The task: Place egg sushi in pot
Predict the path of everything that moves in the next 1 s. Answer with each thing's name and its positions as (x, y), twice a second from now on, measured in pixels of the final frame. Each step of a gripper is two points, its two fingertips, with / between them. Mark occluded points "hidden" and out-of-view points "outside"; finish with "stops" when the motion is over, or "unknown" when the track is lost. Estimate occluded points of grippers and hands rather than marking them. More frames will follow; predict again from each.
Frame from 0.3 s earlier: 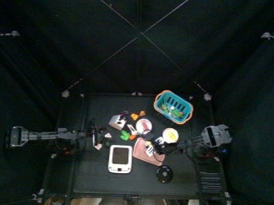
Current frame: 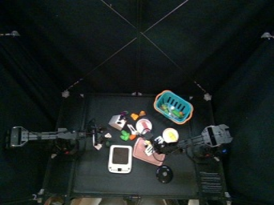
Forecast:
egg sushi: (147, 143) (146, 125) (143, 123)
right gripper: (146, 146)/(151, 141) (144, 128)/(149, 124) (141, 126)/(147, 122)

